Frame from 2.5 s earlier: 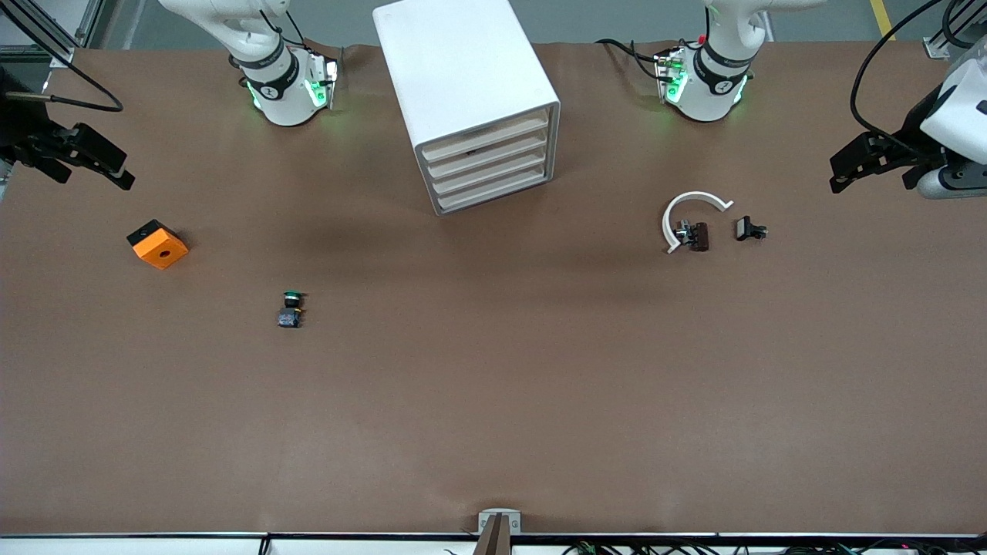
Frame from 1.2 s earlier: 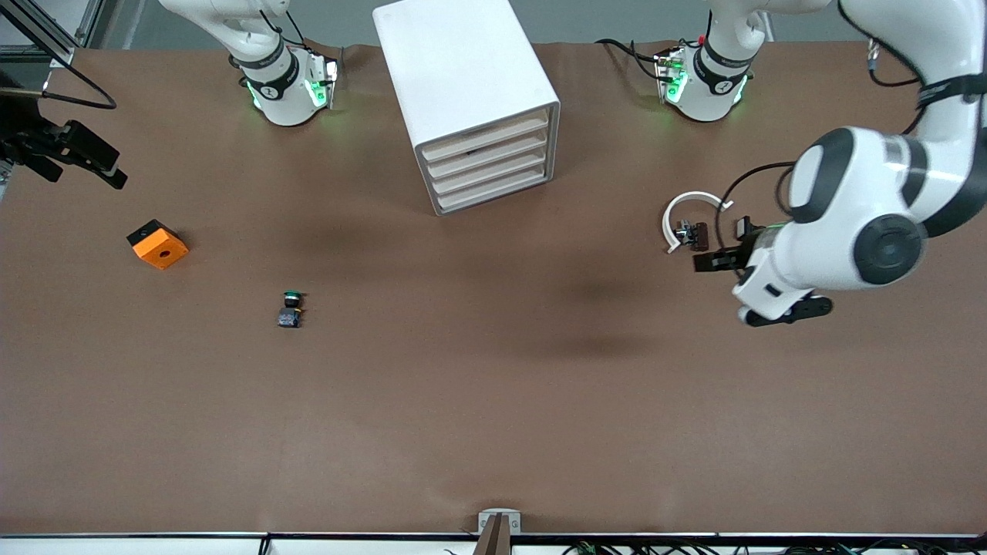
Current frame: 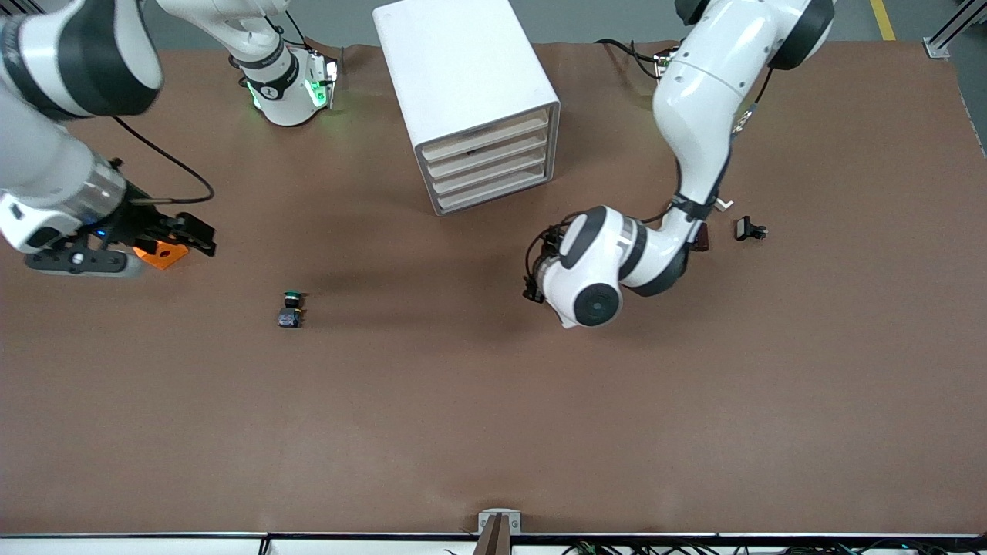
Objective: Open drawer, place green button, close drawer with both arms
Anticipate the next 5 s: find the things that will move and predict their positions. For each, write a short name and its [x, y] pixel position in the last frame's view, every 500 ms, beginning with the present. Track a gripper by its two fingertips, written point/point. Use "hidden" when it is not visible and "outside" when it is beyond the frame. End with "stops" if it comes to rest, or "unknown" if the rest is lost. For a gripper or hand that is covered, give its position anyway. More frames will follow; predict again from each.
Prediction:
green push button: [291, 310] [291, 310] [291, 310] [291, 310] [291, 310] [291, 310] [290, 310] [289, 312] [306, 282] [397, 235] [468, 213]
white drawer: [475, 133] [475, 133] [475, 133] [475, 133] [475, 133] [475, 133] [476, 136] [483, 157] [490, 176] [493, 183] [493, 183]
robot's left gripper: [527, 276]/[541, 238] [527, 256]/[534, 218] [502, 228]/[503, 191] [495, 224]/[492, 192] [486, 203]/[484, 177] [484, 187]/[482, 171] [484, 179]/[484, 174] [496, 205]/[495, 200] [503, 226]/[503, 221] [506, 250]/[505, 229] [539, 296]/[540, 255]
robot's right gripper: [158, 249]/[211, 251] [224, 282]/[270, 281] [252, 306]/[294, 304] [259, 319]/[299, 317] [259, 323]/[298, 323] [263, 323]/[298, 324] [274, 326]/[291, 326] [273, 329]/[290, 329] [275, 303]/[294, 306] [375, 245]/[393, 256] [445, 218]/[458, 232]

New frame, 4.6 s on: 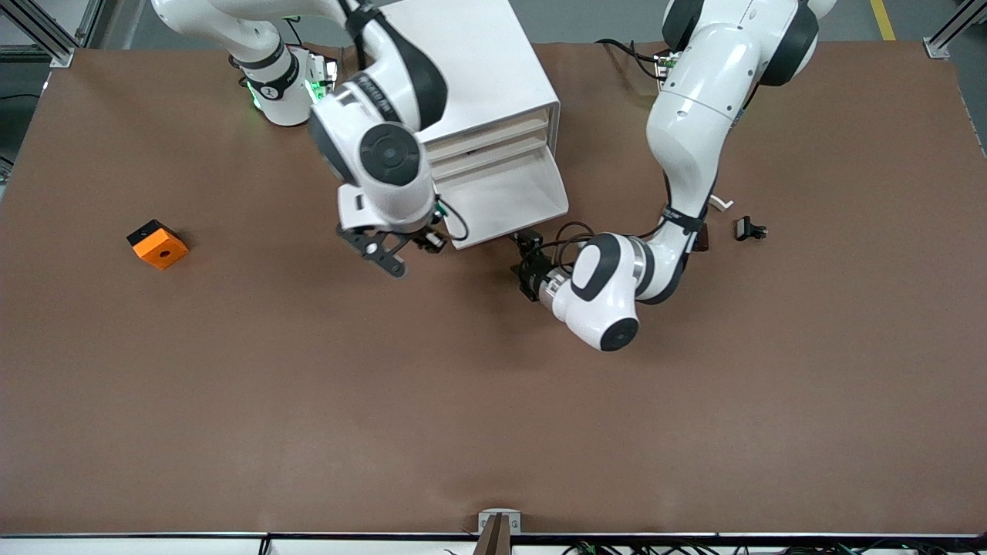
green push button: [435, 220] [478, 210] [503, 204] [503, 204] [503, 205] [503, 205] [503, 205] [503, 205] hidden hidden hidden
white drawer: [493, 183] [493, 183] [493, 183] [493, 183] [493, 183] [493, 183] [493, 183] [493, 183] [488, 167] [480, 145] [476, 134]
robot's left gripper: [514, 266]/[512, 237] [547, 303]/[553, 260] [587, 312]/[616, 275] [601, 296]/[646, 276] [612, 294]/[662, 285] [579, 295]/[625, 290] [542, 282]/[585, 280] [513, 267]/[553, 262] [492, 235]/[530, 231] [478, 207]/[516, 204] [474, 189]/[511, 185]
robot's right gripper: [405, 231]/[421, 243] [455, 216]/[468, 230] [477, 205]/[489, 219] [481, 208]/[492, 221] [480, 205]/[498, 227] [439, 172]/[467, 212] [333, 153]/[376, 190] [214, 155]/[269, 176] [167, 168]/[220, 174] [106, 180]/[162, 183] [74, 184]/[135, 187]

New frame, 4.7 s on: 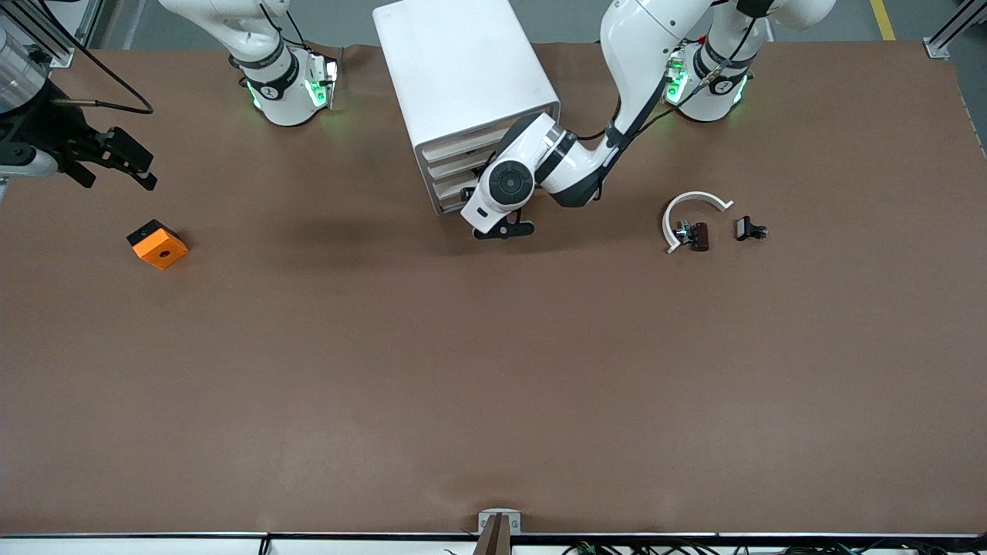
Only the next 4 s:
robot's left gripper: [474, 195]/[512, 191] [473, 189]/[511, 184] [476, 227]/[514, 216] [579, 328]/[618, 310] [692, 371]/[740, 355] [786, 348]/[842, 326] [808, 288]/[872, 276] [868, 226]/[934, 219] [843, 198]/[908, 195]
robot's right gripper: [94, 184]/[151, 186] [54, 185]/[117, 188] [55, 195]/[118, 198] [63, 199]/[125, 201] [67, 199]/[129, 201] [63, 199]/[126, 202] stops

